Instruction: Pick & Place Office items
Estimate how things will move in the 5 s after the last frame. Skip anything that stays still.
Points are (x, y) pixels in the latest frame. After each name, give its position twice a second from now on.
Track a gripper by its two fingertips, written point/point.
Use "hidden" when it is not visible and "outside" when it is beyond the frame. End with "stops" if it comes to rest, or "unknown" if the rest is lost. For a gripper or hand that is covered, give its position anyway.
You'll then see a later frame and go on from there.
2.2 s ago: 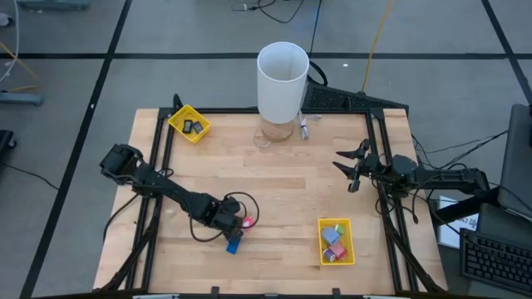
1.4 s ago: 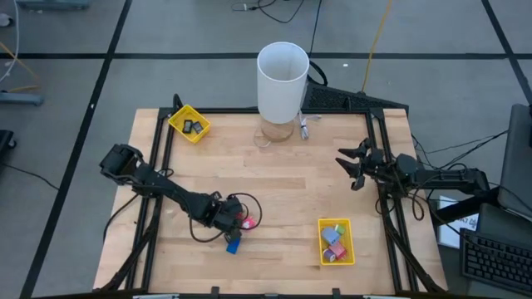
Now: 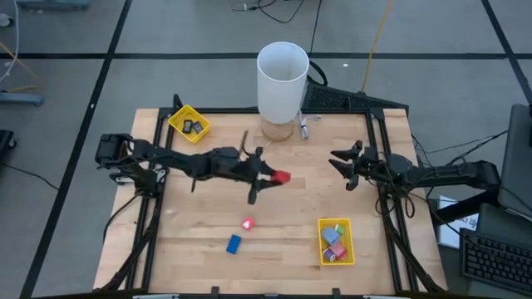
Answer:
red block: (281, 177) (278, 171) (278, 174) (278, 174) (279, 174) (280, 175) (287, 174) (299, 171) (302, 170) (310, 183) (326, 213)
robot's left gripper: (283, 176)/(282, 183) (280, 171)/(280, 178) (280, 174)/(280, 180) (280, 174)/(280, 181) (281, 175)/(280, 182) (280, 175)/(280, 182) (270, 164)/(270, 180) (233, 164)/(235, 180) (213, 155)/(217, 170) (204, 158)/(205, 174) (205, 158)/(207, 174)
robot's right gripper: (329, 161)/(331, 154) (317, 170)/(318, 162) (293, 182)/(293, 172) (276, 183)/(276, 167) (272, 180)/(272, 169) (272, 178)/(272, 171) (280, 176)/(280, 169) (295, 171)/(295, 164) (296, 170)/(296, 163) (300, 176)/(300, 170) (324, 224)/(320, 218)

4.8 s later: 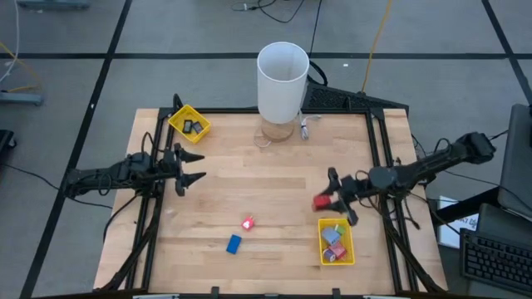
red block: (322, 203) (332, 230) (338, 246) stops
robot's right gripper: (316, 204)/(314, 197) (334, 244)/(330, 238) (336, 255)/(332, 249) (335, 257)/(331, 249) (334, 257)/(328, 248) (351, 268)/(345, 262) (341, 258)/(338, 252) (331, 241)/(329, 236) (322, 237)/(320, 232) (306, 192)/(306, 187) (300, 180)/(299, 168)

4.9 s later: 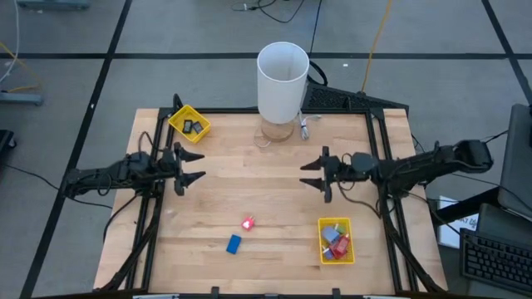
robot's left gripper: (205, 157)/(206, 172) (212, 169)/(208, 182) (219, 177)/(218, 187) (232, 206)/(231, 220) (226, 247)/(232, 257) (232, 244)/(239, 251) (213, 235)/(217, 239) (219, 225)/(225, 230) (226, 228)/(239, 239) (218, 229)/(229, 238) (220, 231)/(227, 239)
robot's right gripper: (299, 178)/(299, 168) (302, 188)/(299, 173) stops

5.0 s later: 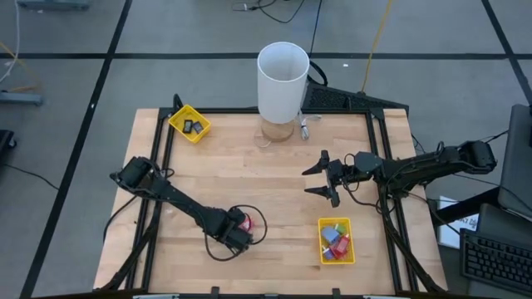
blue block: hidden hidden hidden (238, 180) (255, 179) (270, 186) (278, 189) (278, 189) (278, 189) (278, 189) (263, 181)
robot's left gripper: (220, 231)/(227, 239) (221, 223)/(227, 231) (223, 185)/(229, 193) (240, 182)/(245, 189) (255, 177)/(256, 186) (275, 185)/(276, 195) (278, 185)/(279, 196) (278, 185)/(279, 196) (277, 186)/(278, 196) (277, 187)/(278, 195) (271, 183)/(272, 192)
robot's right gripper: (304, 188)/(301, 173) (304, 188)/(301, 173) (304, 188)/(301, 173) (300, 185)/(298, 170) (289, 188)/(286, 171) (269, 195)/(267, 176) (269, 198)/(267, 182) (269, 196)/(267, 186) (269, 195)/(267, 186) (269, 196)/(267, 185) (285, 192)/(283, 178)

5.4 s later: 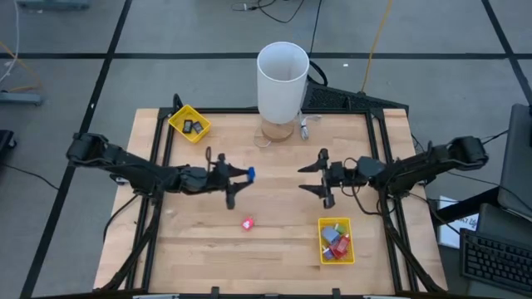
blue block: (251, 174) (221, 155) (197, 129) (188, 122) hidden hidden hidden (192, 130) stops
robot's left gripper: (252, 173)/(254, 181) (222, 157)/(226, 162) (199, 130)/(206, 131) (186, 124)/(193, 123) (186, 128)/(193, 127) (186, 126)/(196, 125) (208, 132)/(215, 134) (233, 170)/(234, 177) (242, 213)/(240, 221) (245, 216)/(245, 222) (245, 213)/(250, 225)

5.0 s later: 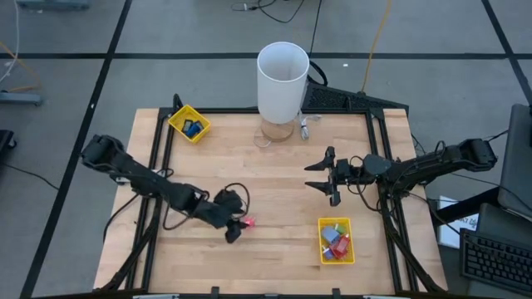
small pink stamp: (248, 223) (248, 223) (249, 222) (252, 223) (264, 228) (270, 216) (271, 215) (271, 216) (273, 216) (281, 210) (288, 206)
robot's left gripper: (245, 213)/(250, 225) (246, 218)/(252, 228) (246, 219)/(251, 227) (250, 214)/(253, 222) (265, 225)/(265, 234) (270, 215)/(270, 223) (271, 212)/(272, 219) (272, 209)/(273, 218) (252, 215)/(250, 220) (250, 195)/(246, 206) (218, 173)/(217, 183)
robot's right gripper: (305, 180)/(305, 168) (305, 180)/(305, 168) (305, 180)/(305, 168) (305, 181)/(304, 169) (301, 206)/(297, 194) (277, 224)/(273, 207) (270, 221)/(268, 208) (269, 219)/(268, 211) (270, 219)/(269, 210) (280, 213)/(279, 203) (288, 209)/(286, 199)

